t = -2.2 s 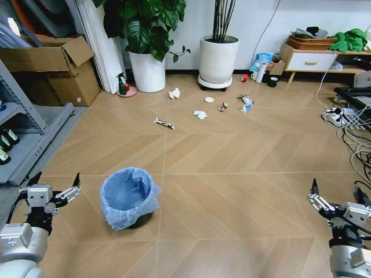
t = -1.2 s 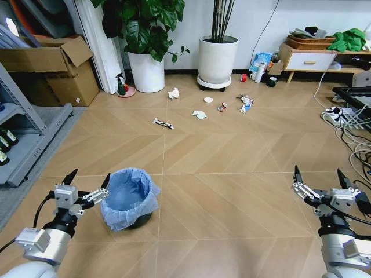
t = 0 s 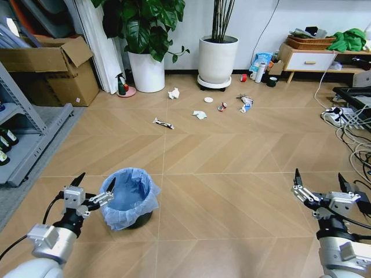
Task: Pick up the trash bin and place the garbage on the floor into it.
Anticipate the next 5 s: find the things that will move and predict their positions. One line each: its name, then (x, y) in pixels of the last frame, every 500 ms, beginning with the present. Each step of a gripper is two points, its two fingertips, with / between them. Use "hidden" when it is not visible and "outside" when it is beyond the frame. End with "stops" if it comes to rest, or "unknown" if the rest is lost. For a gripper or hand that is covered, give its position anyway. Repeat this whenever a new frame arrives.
trash bin with blue liner: (130, 199) (130, 199) (130, 199) (130, 199) (129, 198) (128, 198) (126, 195) (121, 189) (120, 189) (124, 191) (127, 192)
long black-and-white wrapper: (164, 123) (164, 123) (164, 123) (164, 123) (164, 123) (164, 123) (164, 123) (164, 123) (164, 124) (171, 130) (179, 144)
pale blue wipe: (200, 115) (200, 115) (200, 115) (200, 115) (200, 115) (200, 115) (200, 115) (200, 115) (200, 115) (207, 120) (219, 132)
crumpled white paper: (174, 93) (174, 93) (174, 93) (174, 93) (174, 93) (174, 93) (174, 93) (174, 93) (174, 94) (180, 97) (188, 106)
robot's left gripper: (85, 175)/(113, 180) (87, 187)/(110, 190) (92, 182)/(112, 183) (99, 182)/(118, 182) (102, 185)/(113, 185) (108, 186)/(108, 186) (106, 184)/(107, 184) (98, 173)/(98, 173) (93, 181)/(93, 181) (97, 182)/(97, 182) (102, 182)/(102, 182)
robot's right gripper: (336, 174)/(299, 171) (332, 174)/(296, 171) (328, 181)/(294, 178) (327, 185)/(293, 181) (324, 185)/(291, 181) (325, 185)/(292, 181) (330, 183)/(296, 179) (331, 180)/(297, 176) (331, 177)/(296, 174) (330, 177)/(295, 174) (329, 178)/(294, 175)

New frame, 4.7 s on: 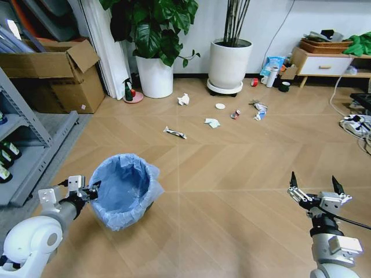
trash bin with blue liner: (125, 192) (129, 193) (131, 194) (133, 195) (134, 195) (134, 197) stops
long black-and-white wrapper: (175, 133) (182, 151) (190, 174) (197, 196) (201, 212) (204, 224) (204, 224) (204, 224) (204, 224) (207, 212) (209, 201)
pale blue wipe: (212, 123) (223, 138) (235, 157) (246, 175) (252, 188) (257, 197) stops
crumpled white paper: (184, 100) (190, 111) (198, 124) (203, 136) (205, 144) (207, 151) stops
robot's left gripper: (99, 183)/(100, 183) (103, 183)/(103, 183) (105, 184)/(105, 184) (107, 185)/(107, 185) (108, 186)/(108, 186) (108, 186)/(108, 186) (108, 188)/(108, 188) stops
robot's right gripper: (329, 177)/(295, 174) (328, 178)/(294, 175) (327, 179)/(293, 175) (325, 179)/(292, 176) (297, 178)/(269, 181) (248, 197)/(233, 211) (231, 216)/(219, 231) (222, 214)/(211, 227) (217, 217)/(207, 229) (213, 220)/(206, 228) (209, 223)/(209, 224)

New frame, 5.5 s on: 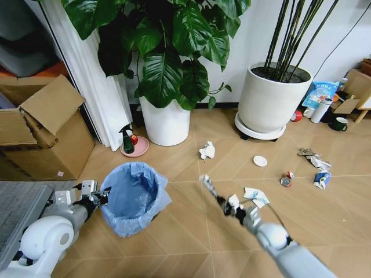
trash bin with blue liner: (134, 199) (147, 195) (155, 194) (157, 194) (150, 192) (146, 194) (147, 196) (149, 196) (152, 198) stops
long black-and-white wrapper: (212, 189) (186, 142) (159, 125) (150, 172) (154, 203) (151, 205) (152, 207) (154, 208) (157, 210) (158, 211) (159, 213)
pale blue wipe: (257, 197) hidden hidden (257, 197) hidden (256, 197) (251, 197) (244, 197) (239, 200) (240, 210) (242, 221)
crumpled white paper: (207, 151) hidden hidden (207, 151) (207, 151) (207, 151) (203, 151) (198, 151) (193, 152) (192, 159) (191, 165)
robot's left gripper: (110, 189)/(110, 189) (116, 183)/(116, 183) (134, 180)/(134, 180) (135, 179)/(136, 179) (128, 177)/(128, 177) (122, 181)/(122, 181) (125, 183)/(125, 183) (127, 183)/(127, 184) (129, 185)/(129, 185) stops
robot's right gripper: (216, 197)/(216, 197) (210, 147)/(210, 148) (158, 138)/(158, 138) (150, 155)/(147, 158) (177, 136)/(163, 145) (233, 145)/(214, 152) (242, 150)/(222, 156) (242, 153)/(222, 158) (244, 158)/(223, 164) (244, 160)/(224, 166) (244, 160)/(224, 167)

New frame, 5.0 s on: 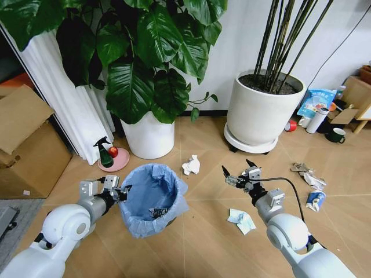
pale blue wipe: (242, 221) (247, 238) (250, 251) (252, 257) (252, 258) (252, 258) (252, 258) (250, 255) (246, 251) (254, 219) (235, 164)
crumpled white paper: (191, 165) (193, 176) (194, 184) (194, 187) stops
robot's left gripper: (130, 186)/(130, 186) (131, 186)/(131, 186) (131, 186)/(131, 186) (126, 184)/(126, 184) (126, 183)/(126, 183) (128, 183)/(128, 183) (129, 183)/(129, 183) (129, 183)/(129, 183) (129, 183)/(129, 183) (130, 183)/(130, 183) (139, 187)/(139, 187)
robot's right gripper: (244, 160)/(224, 167) (244, 161)/(223, 168) (244, 163)/(223, 169) (256, 191)/(240, 205) (276, 239)/(261, 255) (276, 249)/(260, 261) (269, 249)/(255, 258) (259, 251)/(253, 254) (254, 250)/(254, 250) (258, 230)/(258, 230) (248, 167)/(248, 167)

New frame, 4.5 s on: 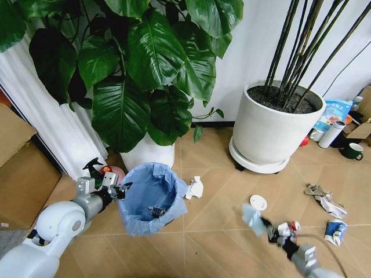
trash bin with blue liner: (152, 199) (160, 203) (172, 206) (170, 205) (166, 202) (158, 196) (155, 191) stops
long black-and-white wrapper: (157, 212) (164, 216) (174, 219) (173, 219) (169, 214) (162, 208) (160, 204) stops
pale blue wipe: (254, 219) (235, 164) (189, 177) (178, 191) (167, 206) (159, 200) (156, 195) stops
robot's left gripper: (130, 183)/(130, 183) (139, 187)/(139, 187) (153, 189)/(153, 189) (153, 189)/(153, 189) (145, 185)/(145, 185) (136, 181)/(136, 181) (135, 175)/(135, 175) stops
robot's right gripper: (258, 230)/(258, 230) (248, 167)/(248, 167) (200, 166)/(200, 166) (188, 179)/(184, 184) (202, 161)/(187, 172) (233, 168)/(216, 174) (206, 186)/(191, 191) (203, 183)/(189, 187) (198, 187)/(184, 192) (194, 189)/(186, 192) (194, 190)/(193, 190)

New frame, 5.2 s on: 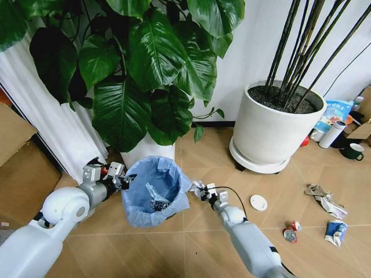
trash bin with blue liner: (155, 191) (154, 194) (159, 194) (170, 193) (168, 191) (166, 190) (165, 191) (161, 196) stops
long black-and-white wrapper: (160, 205) (159, 208) (163, 207) (172, 206) (171, 204) (169, 203) (168, 204) (165, 210) (167, 212) stops
pale blue wipe: (157, 195) (155, 197) (159, 197) (169, 197) (168, 196) (166, 195) hidden hidden hidden hidden hidden
crumpled white paper: (197, 188) (214, 166) (213, 134) (170, 154) (165, 167) (156, 182) (158, 195) (154, 200) stops
robot's left gripper: (135, 175)/(135, 176) (135, 178)/(135, 178) (140, 179)/(140, 179) (152, 177)/(152, 177) (151, 175)/(151, 175) (148, 174)/(148, 174) (146, 176)/(146, 176) (143, 181)/(143, 181) (144, 182)/(144, 182) (145, 183)/(145, 183) (140, 183)/(140, 183)
robot's right gripper: (199, 187)/(199, 187) (217, 165)/(217, 165) (215, 134)/(215, 134) (172, 154)/(172, 154) (172, 160)/(167, 164) (179, 156)/(164, 168) (195, 149)/(177, 160) (234, 156)/(215, 163) (244, 160)/(224, 166) (245, 161)/(225, 167) (249, 161)/(228, 168)

